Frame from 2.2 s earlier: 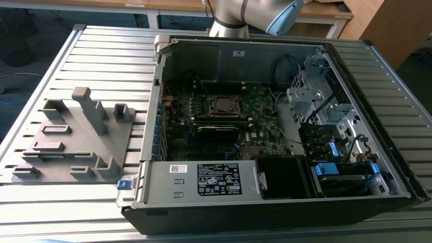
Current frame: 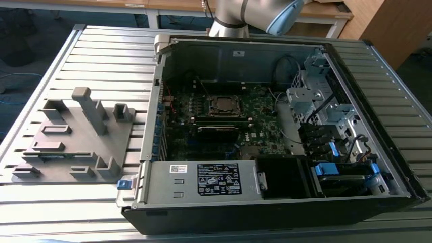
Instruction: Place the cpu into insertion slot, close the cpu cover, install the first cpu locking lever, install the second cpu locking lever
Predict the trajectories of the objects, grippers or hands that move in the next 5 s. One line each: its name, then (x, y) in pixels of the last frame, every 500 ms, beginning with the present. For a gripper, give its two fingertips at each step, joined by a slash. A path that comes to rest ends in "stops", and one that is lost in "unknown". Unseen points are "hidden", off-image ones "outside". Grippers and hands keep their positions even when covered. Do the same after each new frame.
gripper: (202, 2)/(202, 2) (202, 5)/(202, 5) (202, 9)/(202, 9) (202, 12)/(202, 12) (202, 12)/(202, 12) (202, 15)/(202, 15) (202, 19)/(202, 19) (202, 23)/(202, 23) (202, 26)/(202, 26) (202, 29)/(202, 29) (202, 32)/(201, 32)

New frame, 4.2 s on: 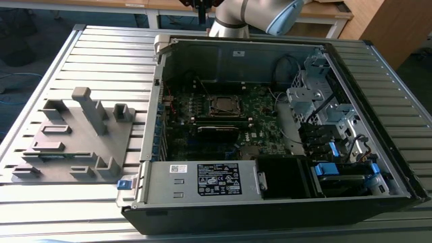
gripper: (202, 27)/(202, 27) (202, 30)/(202, 30) (202, 33)/(201, 33) (202, 33)/(201, 33) (202, 35)/(201, 35) (202, 38)/(201, 38) (202, 38)/(201, 38) (202, 38)/(201, 38) (202, 42)/(201, 42) stops

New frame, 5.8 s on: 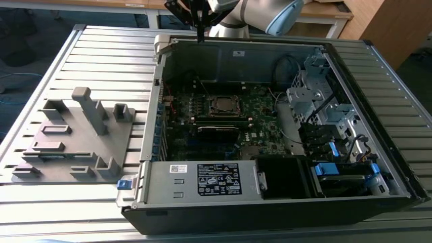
gripper: (202, 44)/(201, 44) (201, 46)/(200, 46) (199, 48)/(199, 48) (199, 49)/(199, 49) (199, 49)/(199, 49) (199, 50)/(199, 50) (199, 54)/(199, 54) (199, 57)/(199, 57) (199, 60)/(199, 60) (199, 63)/(199, 63) (199, 66)/(199, 66)

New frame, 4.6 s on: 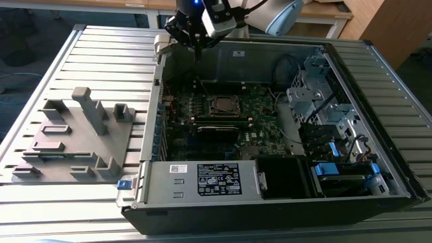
gripper: (199, 64)/(199, 64) (199, 67)/(199, 67) (200, 70)/(199, 70) (200, 72)/(199, 72) stops

